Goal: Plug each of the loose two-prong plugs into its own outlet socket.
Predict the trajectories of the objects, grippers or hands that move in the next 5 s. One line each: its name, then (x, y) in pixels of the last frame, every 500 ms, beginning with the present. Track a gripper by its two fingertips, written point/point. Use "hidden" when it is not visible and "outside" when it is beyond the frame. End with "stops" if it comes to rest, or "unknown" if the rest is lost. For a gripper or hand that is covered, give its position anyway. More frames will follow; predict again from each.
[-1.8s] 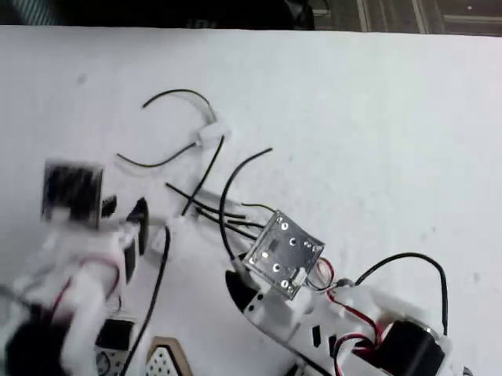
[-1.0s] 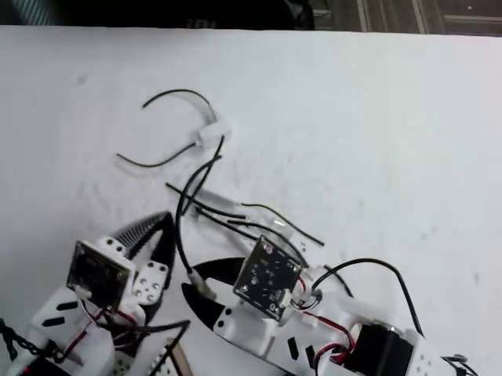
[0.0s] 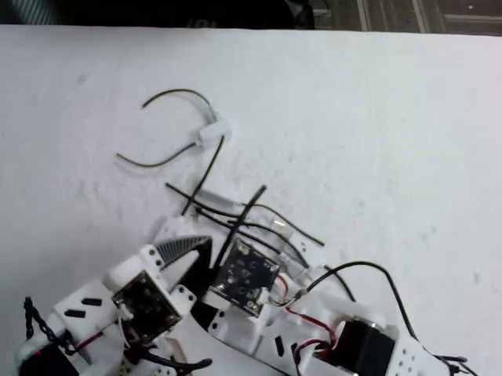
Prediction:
two-prong plug with black wire: (214, 277) (204, 258) (184, 244) (165, 234) (157, 232) (156, 230) (163, 227) (164, 231) (163, 232) (160, 232) (157, 231)
left gripper: (207, 237)/(212, 239) (147, 211)/(151, 212) (100, 214)/(105, 214) (70, 226)/(75, 226) (51, 232)/(56, 232) (42, 234)/(48, 234) stops
right gripper: (192, 302)/(205, 282) (182, 269)/(195, 255) (167, 250)/(180, 238) (153, 245)/(165, 231) (144, 242)/(157, 228) (145, 239)/(157, 225) (154, 236)/(166, 223) (155, 245)/(166, 229) (155, 251)/(165, 232) (153, 251)/(163, 230) (152, 251)/(161, 228)

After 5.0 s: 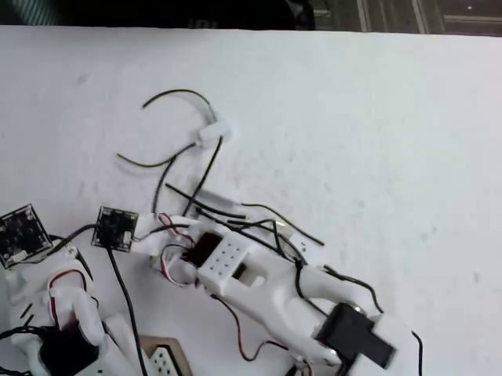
two-prong plug with black wire: (157, 231) (156, 231) (155, 231) (155, 231) (155, 231) (155, 231) (155, 231) (155, 230) (156, 218) (153, 179) hidden
white outlet socket with wire: (176, 226) (176, 226) (176, 226) (176, 226) (176, 226) (176, 226) (176, 226) (176, 225) (179, 215) (181, 165) (177, 121)
left gripper: (42, 234)/(48, 234) (67, 233)/(75, 233) (91, 231)/(103, 233) (125, 237)/(150, 253) (146, 238)/(177, 260) (151, 237)/(181, 258) (148, 237)/(180, 259) (152, 234)/(180, 254) (159, 220)/(182, 237) (157, 174)/(183, 190) (156, 126)/(181, 138)
right gripper: (152, 251)/(161, 228) (193, 239)/(201, 223) (234, 227)/(242, 219) (253, 220)/(260, 213) (260, 217)/(267, 211) stops

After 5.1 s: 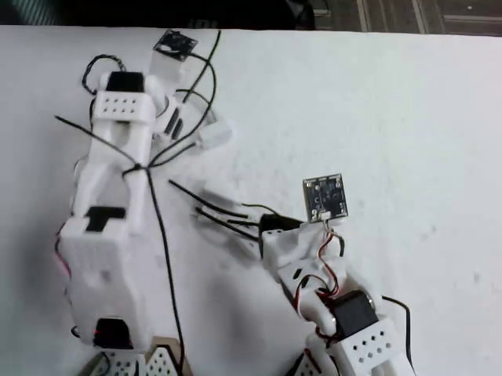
white outlet socket with wire: (176, 112) (173, 129) stops
two-prong plug with black wire: (282, 255) (282, 255) (282, 255) (282, 255) (282, 255) (282, 255) (281, 255) (277, 254) (274, 257) stops
white outlet socket with wire: (259, 251) (259, 251) (259, 251) (259, 251) (259, 251) (259, 251) (259, 252) (257, 257) (248, 264) stops
left gripper: (155, 116)/(181, 128) (149, 120)/(187, 130) (163, 149)/(197, 170) (177, 179)/(208, 209) (163, 205)/(197, 233) (130, 219)/(166, 236) stops
right gripper: (260, 219)/(266, 214) (260, 219)/(266, 214) (289, 210)/(296, 204) (318, 201)/(326, 193) (308, 218)/(318, 208) (287, 262)/(302, 246) (288, 253)/(303, 239) (270, 258)/(288, 244) (257, 267)/(278, 252) (254, 271)/(277, 255) (257, 273)/(281, 256)

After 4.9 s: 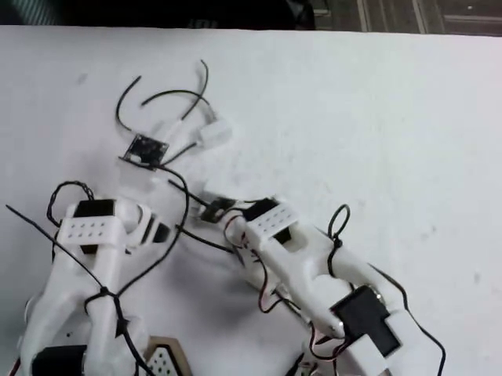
two-prong plug with black wire: (267, 261) (287, 248) (296, 254) (293, 266) (291, 269) (298, 234) (316, 225) (337, 224) (345, 224) stops
white outlet socket with wire: (246, 267) (252, 254) (254, 249) (253, 248) (253, 248) (253, 248) (253, 248) (253, 248) (252, 248) (247, 246) (238, 251)
left gripper: (130, 220)/(166, 237) (130, 220)/(166, 237) (130, 220)/(166, 237) (130, 220)/(166, 237) (130, 220)/(166, 237) (130, 220)/(166, 237) (166, 224)/(200, 240) (211, 228)/(241, 244) (234, 230)/(263, 243) (235, 240)/(262, 254) (227, 251)/(249, 268)
right gripper: (252, 274)/(276, 258) (278, 267)/(299, 249) (294, 276)/(312, 256) (295, 292)/(312, 270) (295, 295)/(311, 274) (299, 258)/(313, 241) (312, 249)/(327, 236) (327, 248)/(344, 239) (332, 248)/(350, 241) stops

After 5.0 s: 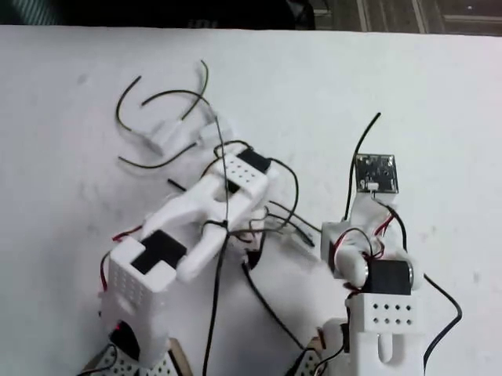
two-prong plug with black wire: (344, 226) (344, 226) (344, 226) (344, 226) (344, 226) (344, 226) (341, 227) (338, 227) (327, 226) (285, 222) (236, 223)
white outlet socket with wire: (238, 251) (235, 248) (232, 249) (227, 251) (209, 253) (195, 250) stops
left gripper: (227, 251)/(249, 268) (196, 240)/(207, 256) (208, 241)/(228, 255) (215, 243)/(241, 256) (200, 244)/(221, 264) (185, 241)/(205, 269) (179, 240)/(201, 268) (174, 240)/(197, 268) (158, 239)/(181, 265) (98, 242)/(120, 254) (87, 249)/(109, 260)
right gripper: (332, 249)/(350, 242) (332, 249)/(350, 242) (332, 249)/(350, 242) (332, 249)/(350, 242) (332, 249)/(350, 242) (331, 249)/(349, 242) (329, 249)/(347, 242) (327, 249)/(345, 241) (316, 246)/(334, 238) (270, 229)/(289, 222) (223, 229)/(240, 220)

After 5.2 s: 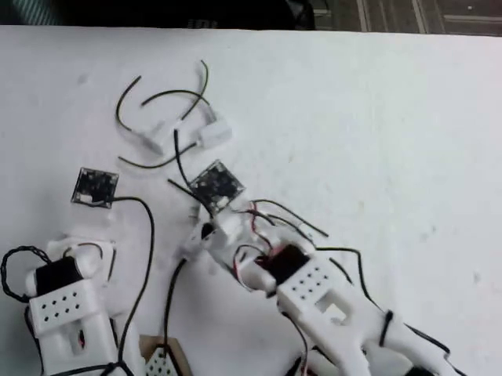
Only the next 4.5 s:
two-prong plug with black wire: (217, 224) (204, 226) (204, 228) (204, 230) (206, 232) (214, 230) (215, 231) (214, 233) (213, 235) (212, 237)
white outlet socket with wire: (195, 247) (195, 247) (195, 246) (195, 246) (197, 246) (203, 249) stops
right gripper: (204, 231)/(220, 220) (194, 233)/(209, 222) (194, 234)/(210, 223) (195, 236)/(211, 224) (197, 238)/(213, 226) (205, 240)/(221, 229) (207, 241)/(223, 230) (208, 243)/(224, 231) stops

